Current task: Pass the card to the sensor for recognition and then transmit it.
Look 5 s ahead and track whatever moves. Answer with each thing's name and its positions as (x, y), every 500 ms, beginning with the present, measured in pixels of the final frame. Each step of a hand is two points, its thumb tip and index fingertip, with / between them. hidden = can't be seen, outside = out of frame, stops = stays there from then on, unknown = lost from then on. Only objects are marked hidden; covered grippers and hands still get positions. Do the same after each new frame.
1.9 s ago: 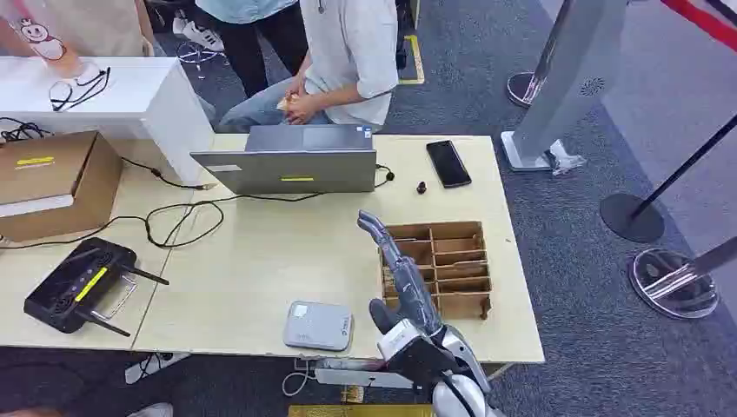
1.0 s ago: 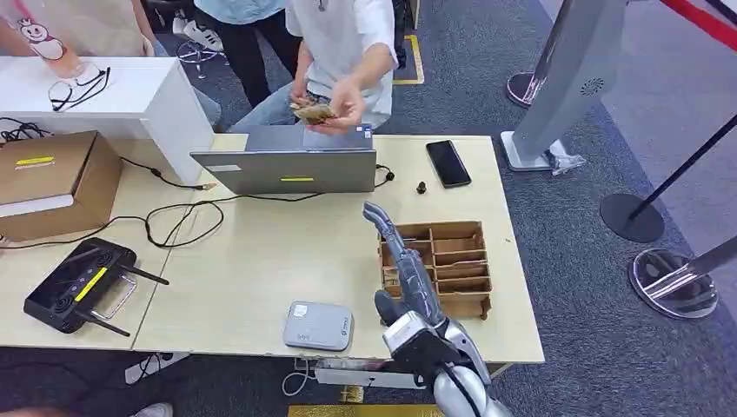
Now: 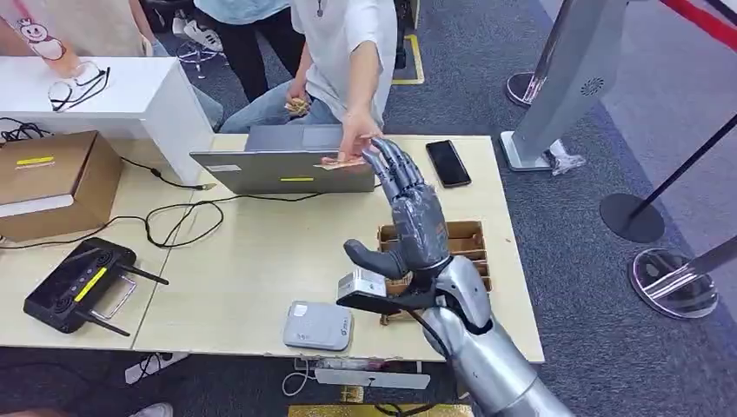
yellow picture card: (340, 165) (339, 165) (347, 173) (344, 182) (341, 187) (339, 186) (339, 186) (339, 185) (326, 190) (315, 199) (314, 229)
robot hand: (348, 244)/(364, 151) (330, 220)/(356, 134) (339, 211)/(339, 141) (344, 206)/(335, 143) (348, 199)/(336, 156) (348, 190)/(344, 177) (349, 190)/(346, 179) (349, 190)/(346, 179) (342, 188)/(340, 177) (335, 192)/(335, 181) (330, 216)/(329, 206)
human hand on the right: (342, 158)/(335, 165) (342, 154)/(348, 164) (356, 159)/(360, 170) (352, 162)/(360, 172) (349, 165)/(360, 173) (347, 169)/(362, 171) (357, 153)/(370, 157) (394, 71)/(405, 81) (341, 81)/(343, 94) (297, 89)/(291, 105) (293, 92)/(286, 106)

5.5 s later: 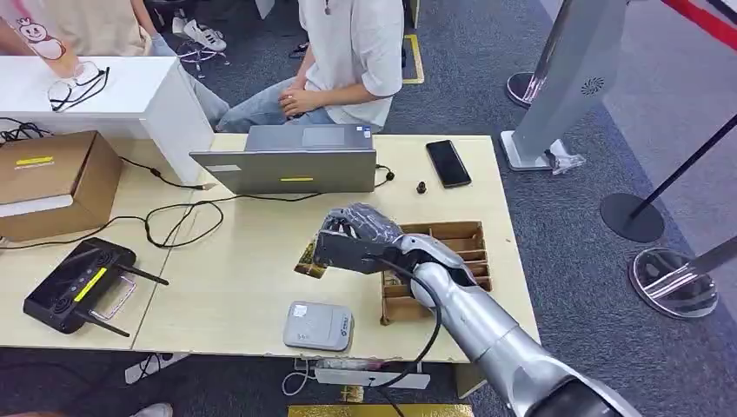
yellow picture card: (313, 258) (311, 277) (308, 296) (305, 314) (303, 319) (307, 321) (311, 323) stops
stack of yellow cards: (290, 108) (292, 108) (294, 108) (296, 108) (302, 109) (316, 112) (310, 111) (292, 106) (299, 101) (312, 103) (303, 105)
robot hand: (325, 241)/(322, 230) (322, 260)/(319, 248) (319, 278)/(316, 266) (316, 297)/(313, 285) (313, 301)/(311, 289) (317, 301)/(313, 292) (321, 302)/(316, 294) stops
human hand on the left: (294, 99)/(284, 111) (296, 99)/(287, 111) (298, 99)/(290, 111) (301, 99)/(293, 111) (305, 102)/(297, 113) (313, 105)/(305, 115) (308, 103)/(299, 113) (297, 98)/(287, 108) (306, 96)/(295, 108) (316, 94)/(309, 108) (309, 91)/(299, 104)
human hand on the right: (288, 94)/(281, 107) (289, 99)/(285, 112) (291, 104)/(289, 116) (293, 109)/(294, 121) (297, 102)/(294, 115) (313, 105)/(312, 118) (308, 104)/(307, 116) (290, 100)/(286, 112) (303, 109)/(297, 121) (316, 104)/(309, 117) (300, 97)/(296, 114)

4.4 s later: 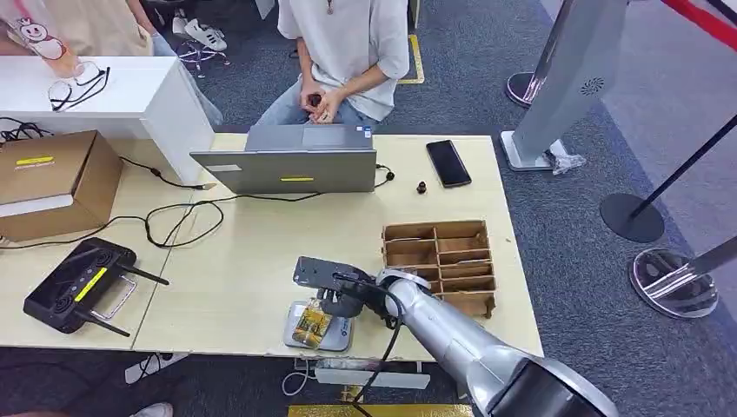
yellow picture card: (312, 326) (313, 326) (314, 326) (314, 326) (315, 325) (317, 322) (319, 311) (317, 288) (315, 263) (317, 238) (330, 200)
stack of yellow cards: (314, 103) (305, 105) (298, 114) (312, 117) (317, 115) (308, 112) (302, 108) (310, 106) (313, 102) (304, 98) (299, 98)
robot hand: (322, 305)/(318, 297) (322, 305)/(318, 297) (324, 305)/(319, 297) (325, 305)/(320, 297) (326, 304)/(322, 295) (328, 302)/(325, 293) (333, 291)/(329, 282) (333, 268)/(329, 259) (334, 244)/(330, 235) (340, 222)/(335, 213) (357, 188)/(353, 179)
human hand on the left: (318, 94)/(311, 109) (310, 92)/(301, 105) (309, 82)/(298, 92) (317, 77)/(304, 87) (318, 80)/(305, 88) (314, 83)/(301, 88) (309, 86)/(297, 92) (309, 92)/(300, 100) (312, 94)/(302, 104) (311, 95)/(298, 105) (308, 96)/(294, 106)
human hand on the right: (319, 105)/(312, 118) (303, 98)/(299, 114) (296, 108)/(291, 118) (311, 114)/(303, 121) (316, 109)/(308, 120) (304, 104)/(301, 119) (296, 99)/(295, 115) (302, 95)/(300, 110) (315, 82)/(312, 99) (342, 78)/(328, 111) (359, 91)/(337, 138)

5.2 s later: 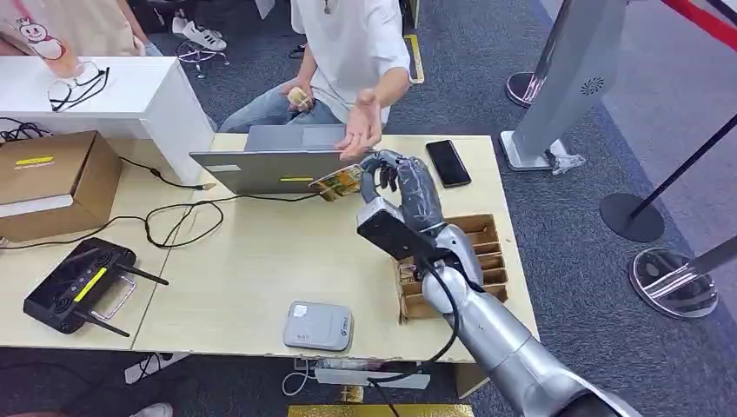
yellow picture card: (339, 182) (356, 156) (350, 149) (353, 138) (348, 135) (298, 94) (288, 86) hidden hidden hidden hidden
robot hand: (367, 172)/(363, 162) (384, 156)/(381, 145) (379, 154)/(374, 142) (379, 146)/(375, 134) (365, 153)/(360, 132) (349, 171)/(343, 119) (348, 184)/(353, 112) (352, 199)/(365, 120) (359, 214)/(375, 131) (367, 226)/(387, 145) (375, 240)/(395, 160)
human hand on the right: (360, 98)/(337, 147) (370, 123)/(341, 171) (370, 126)/(326, 159) (369, 125)/(331, 132) (357, 127)/(325, 122) (305, 92)/(284, 100) (293, 80)/(286, 98) (305, 89)/(304, 107) (343, 113)/(348, 133) (403, 152)/(420, 175) (450, 189)/(476, 213)

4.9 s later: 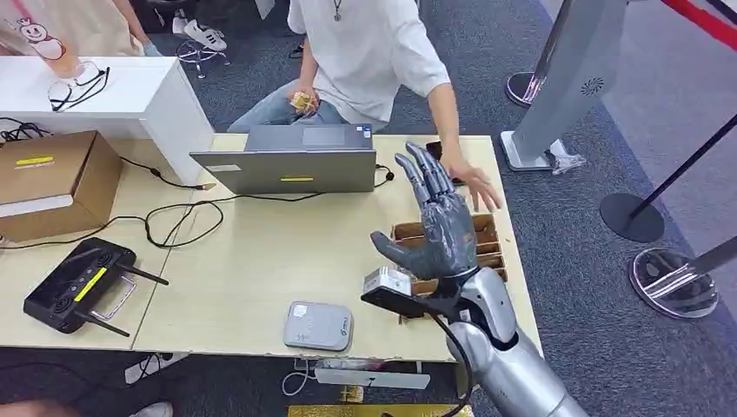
yellow picture card: (417, 236) hidden hidden hidden (408, 243) stops
cardboard compartment organizer: (451, 267) (448, 271) (447, 272) (443, 274) stops
robot hand: (374, 236)/(397, 155) (380, 253)/(387, 179) (381, 264)/(372, 196) (385, 265)/(369, 198) (399, 259)/(385, 195) (408, 258)/(394, 198) (417, 257)/(402, 201) (420, 257)/(406, 206) (420, 258)/(409, 219) (420, 252)/(411, 229) (416, 244)/(408, 229)
human hand on the right: (451, 184)/(477, 210) (444, 209)/(475, 225) (442, 214)/(474, 226) (430, 196)/(456, 203) (377, 103)/(393, 112) (343, 93)/(353, 104) (308, 83)/(313, 97) (296, 81)/(298, 95) (296, 82)/(297, 96) (292, 78)/(294, 93) (289, 77)/(292, 92)

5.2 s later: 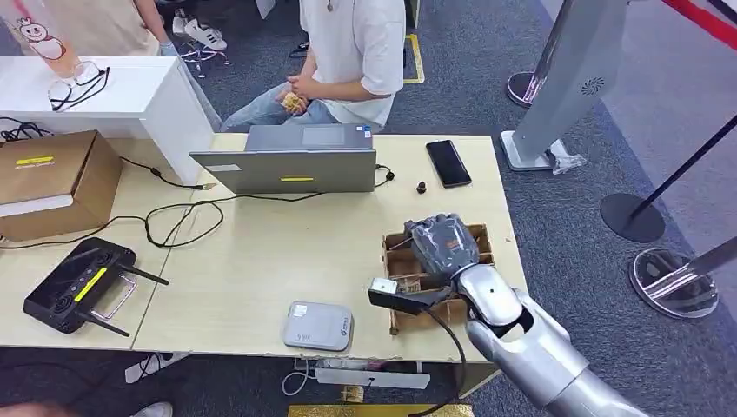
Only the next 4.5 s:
yellow picture card: (402, 244) (407, 241) (398, 227) (394, 217) (387, 208) (379, 190) (362, 162) (347, 147) (335, 131) (321, 110)
stack of yellow cards: (293, 103) (309, 108) (307, 107) (293, 101) (294, 104) (302, 107) (306, 109) (296, 108) (298, 107) (310, 106)
robot hand: (415, 241)/(407, 228) (413, 227)/(408, 218) (408, 213)/(401, 205) (407, 206)/(400, 198) (403, 200)/(395, 190) (397, 184)/(388, 173) (381, 154)/(373, 143) (366, 138)/(358, 126) (356, 144)/(356, 112) (347, 160)/(359, 94)
human hand on the left: (302, 98)/(288, 109) (316, 103)/(304, 115) (316, 101)/(303, 114) (302, 98)/(288, 108) (303, 100)/(289, 111) (310, 102)/(298, 114) (313, 104)/(301, 116) (305, 103)/(291, 114) (306, 102)/(294, 113) (315, 100)/(305, 112)
human hand on the right: (289, 78)/(291, 92) (302, 83)/(304, 98) (311, 68)/(312, 76) (310, 51)/(306, 61) (335, 34)/(330, 47) (364, 36)/(351, 66) (374, 82)/(347, 132) (345, 117)/(318, 147) (321, 105)/(303, 122) (310, 72)/(304, 90)

